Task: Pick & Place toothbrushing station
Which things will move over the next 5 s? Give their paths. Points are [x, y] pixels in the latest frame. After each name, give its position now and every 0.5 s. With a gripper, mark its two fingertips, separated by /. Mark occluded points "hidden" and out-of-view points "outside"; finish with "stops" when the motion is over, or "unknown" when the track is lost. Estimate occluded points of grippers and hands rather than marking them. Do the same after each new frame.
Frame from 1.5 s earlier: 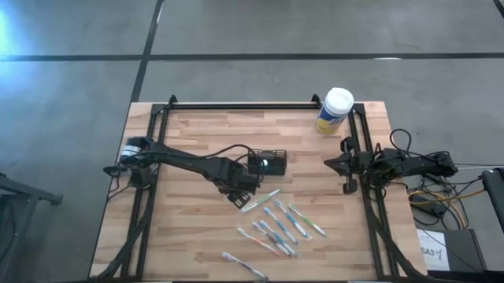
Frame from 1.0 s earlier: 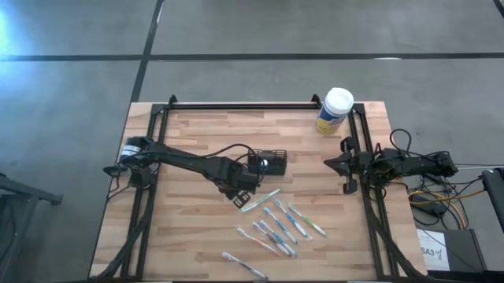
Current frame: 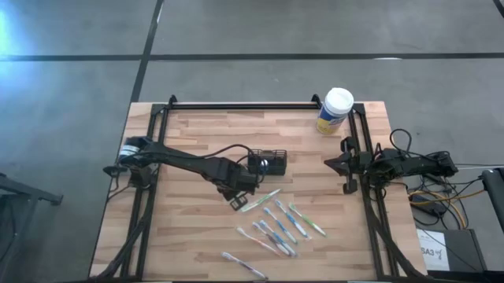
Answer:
small teal bottle with white cap: hidden hidden hidden [216, 170] [214, 167] [212, 164] [239, 161] [259, 158] [267, 156] [272, 157] [273, 159]
robot's left gripper: [230, 188]/[233, 192] [228, 183]/[229, 188] [221, 171]/[222, 176] [206, 167]/[206, 172] [199, 175]/[198, 180] [202, 159]/[202, 164] [231, 150]/[232, 155] [258, 152]/[258, 158] [262, 148]/[262, 153] [268, 150]/[267, 155] [270, 151]/[269, 156]

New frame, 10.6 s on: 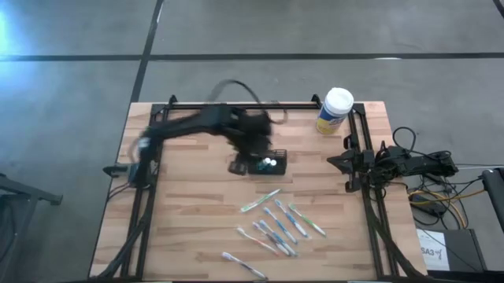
robot's left gripper: [256, 151]/[253, 159] [208, 147]/[208, 148] [196, 160]/[196, 160] [197, 161]/[197, 161] [197, 158]/[197, 159] [197, 159]/[197, 160] [198, 163]/[198, 164] stops
robot's right gripper: [327, 160]/[327, 160] [327, 160]/[327, 160] [327, 159]/[327, 159] [328, 157]/[328, 156] [320, 157]/[320, 157] [314, 176]/[314, 176] [312, 208]/[312, 207] [292, 219]/[296, 209] [301, 220]/[307, 210] [302, 220]/[306, 211] [304, 215]/[304, 214]

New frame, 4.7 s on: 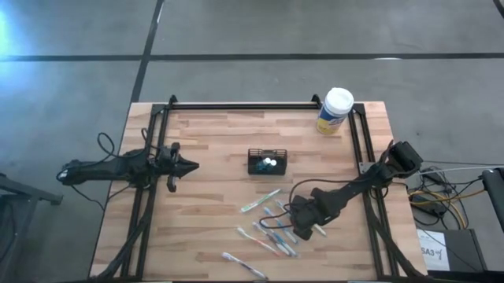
green and white toothbrush: [307, 220] [305, 212] [303, 204] [298, 187] [289, 158] [284, 141] [282, 143] [280, 147] [278, 152] stops
robot's right gripper: [303, 217]/[305, 212] [303, 214]/[303, 214] [302, 204]/[302, 204] [295, 188]/[295, 188] [290, 156]/[290, 156] [282, 141]/[282, 141] [282, 144]/[282, 144] [281, 148]/[281, 148] [277, 150]/[277, 150] [278, 154]/[278, 154] [278, 155]/[278, 155]

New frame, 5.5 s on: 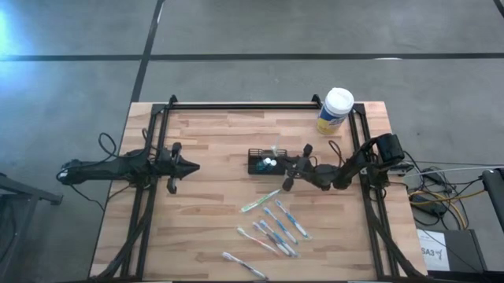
robot's right gripper: [277, 157]/[277, 157] [277, 159]/[279, 155] [281, 162]/[283, 155] [305, 171]/[305, 170] [312, 202]/[312, 202] [329, 232]/[330, 231] [338, 254]/[339, 254] [337, 253]/[337, 253] [332, 265]/[332, 265] [326, 266]/[327, 262] [313, 257]/[316, 248]

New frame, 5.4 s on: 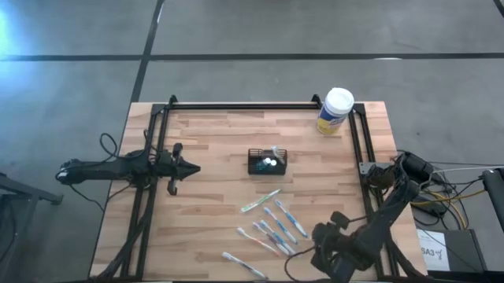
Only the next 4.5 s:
robot's left gripper: [200, 169]/[200, 171] [200, 166]/[200, 168] [199, 161]/[199, 162] [199, 157]/[199, 158] [201, 149]/[201, 150] [231, 162]/[232, 164] [247, 191]/[250, 201] [247, 198]/[250, 210] [248, 204]/[251, 215] [249, 209]/[249, 213]
robot's right gripper: [313, 241]/[317, 233] [306, 227]/[306, 227] [321, 188]/[321, 188] [328, 185]/[328, 185] [325, 181]/[325, 181] stops

